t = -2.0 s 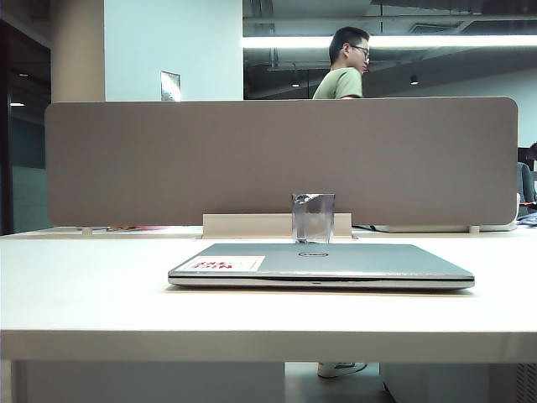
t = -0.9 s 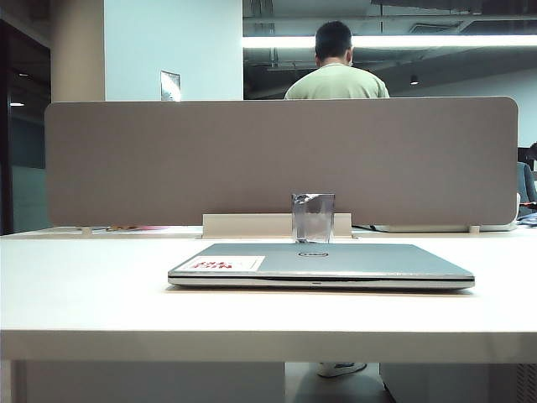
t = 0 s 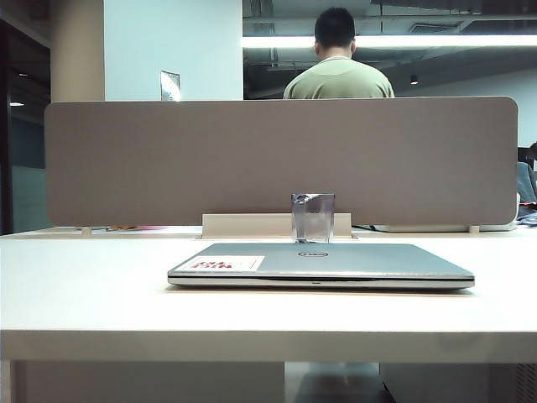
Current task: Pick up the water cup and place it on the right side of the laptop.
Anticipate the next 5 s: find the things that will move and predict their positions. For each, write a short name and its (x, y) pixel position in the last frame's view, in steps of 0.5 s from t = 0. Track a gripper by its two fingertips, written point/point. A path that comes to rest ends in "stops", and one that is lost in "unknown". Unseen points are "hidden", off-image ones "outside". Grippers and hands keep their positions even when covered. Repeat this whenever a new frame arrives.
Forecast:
robot's right gripper: outside (516, 77)/(516, 77) (408, 118)/(409, 118) (331, 150)/(332, 150) (287, 178)/(287, 178) (277, 200)/(277, 200) (281, 206)/(281, 206) (298, 215)/(299, 215) (299, 213)/(300, 213) (295, 202)/(295, 202) (298, 210)/(298, 210)

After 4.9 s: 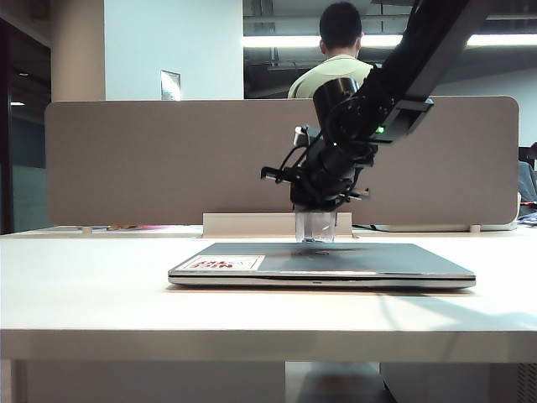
clear water cup with handle: (316, 219) (325, 219) (331, 219) (338, 219) stops
robot's right gripper: (296, 207)/(296, 207) (318, 210)/(318, 210) (346, 218)/(346, 218) (367, 221)/(367, 221) (376, 217)/(376, 217) (392, 212)/(392, 212) (392, 214)/(399, 215) (371, 223)/(384, 226) (358, 216)/(369, 218) (365, 215)/(374, 216) (367, 213)/(374, 214)

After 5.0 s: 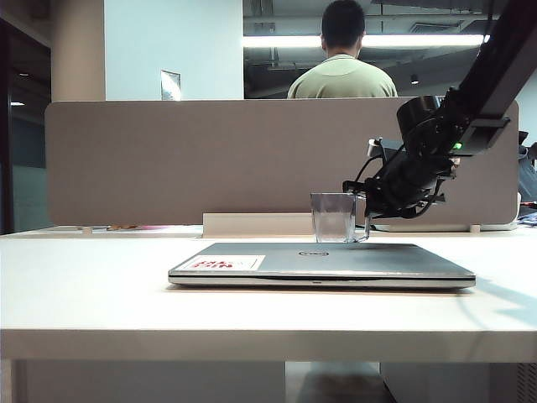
clear water cup with handle: (337, 219) (338, 215) (344, 212) (384, 171) (430, 159) (478, 161) (498, 192) (513, 212) (522, 225) (518, 235) (516, 238)
robot's right gripper: (367, 214)/(374, 215) (368, 208)/(370, 208) (374, 202)/(375, 202) (415, 163)/(416, 163) (459, 154)/(461, 154) (534, 145)/(535, 145) outside outside outside outside outside

